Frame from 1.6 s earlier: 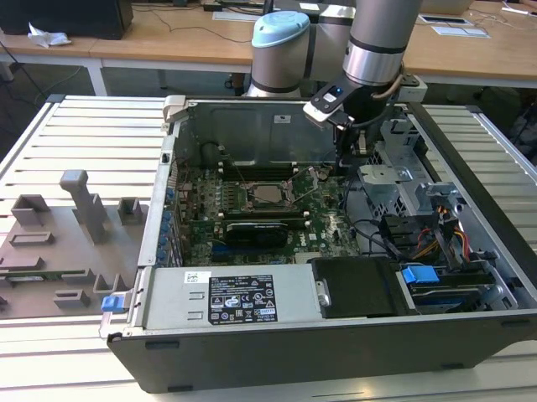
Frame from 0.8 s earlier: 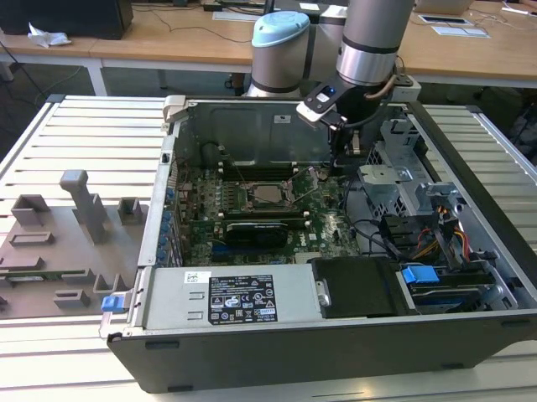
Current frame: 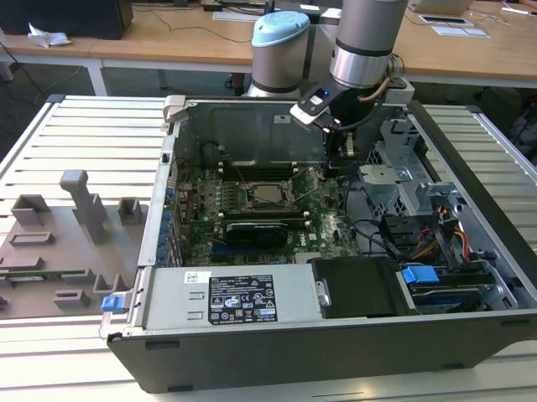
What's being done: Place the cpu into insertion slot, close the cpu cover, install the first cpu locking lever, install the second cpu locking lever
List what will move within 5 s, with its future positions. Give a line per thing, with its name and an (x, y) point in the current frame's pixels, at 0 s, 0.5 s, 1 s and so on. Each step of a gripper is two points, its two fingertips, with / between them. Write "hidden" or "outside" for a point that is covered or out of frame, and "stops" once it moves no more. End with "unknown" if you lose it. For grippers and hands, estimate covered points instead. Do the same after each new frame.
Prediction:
metal CPU socket cover: (303, 185) (303, 185) (301, 185) (297, 184) (294, 184) (290, 183) (283, 186) (271, 193) stops
gripper: (330, 176)/(330, 176) (327, 179)/(327, 179) (321, 180)/(321, 179) (313, 180)/(313, 180) (305, 180)/(305, 180) (302, 180)/(301, 180) (298, 180)/(298, 180) (296, 180)/(296, 180) (294, 180)/(294, 180) (290, 182)/(290, 182) (283, 182)/(283, 182)

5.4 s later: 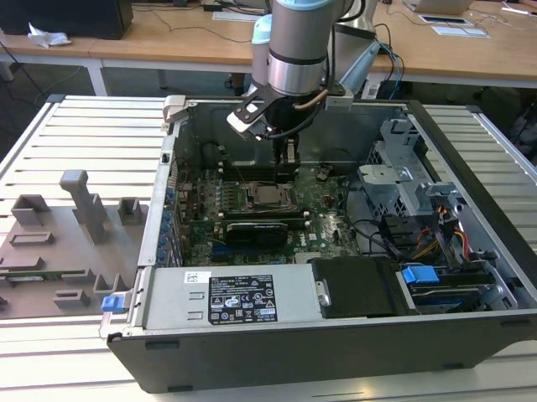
gripper: (280, 182)/(279, 182) (274, 183)/(274, 182) (268, 183)/(268, 182) (264, 183)/(264, 183) (260, 183)/(260, 183) (256, 183)/(256, 183) (252, 183)/(252, 183) (249, 184)/(249, 184) (247, 184)/(247, 184) (245, 186)/(245, 185) (246, 189)/(246, 189)

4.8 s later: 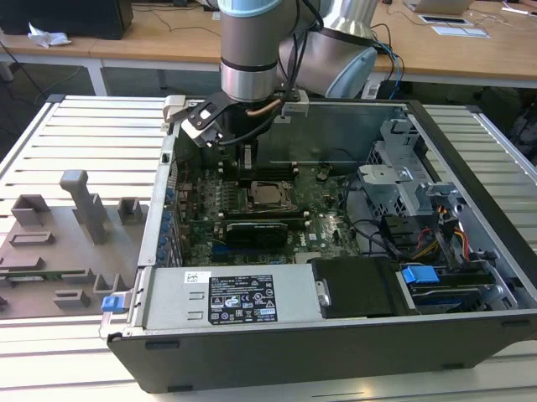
gripper: (245, 188)/(245, 187) (248, 190)/(248, 190) (248, 193)/(248, 193) (248, 195)/(248, 195) (249, 195)/(249, 195) (254, 195)/(254, 195) (263, 195)/(262, 195) (263, 187)/(263, 187) (264, 176)/(264, 176) (265, 166)/(265, 166) (265, 166)/(265, 166)

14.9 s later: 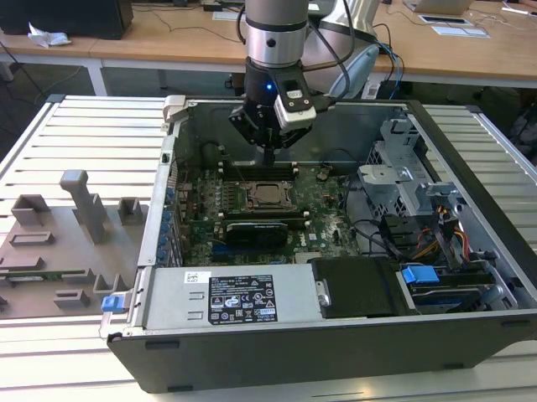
gripper: (269, 164)/(269, 164) (269, 164)/(269, 164) (269, 164)/(269, 164) (269, 164)/(269, 164) (269, 164)/(269, 164) (270, 164)/(269, 164) (270, 164)/(269, 164) (266, 164)/(266, 164) (262, 164)/(261, 164) (256, 164)/(256, 164) (251, 164)/(250, 164)

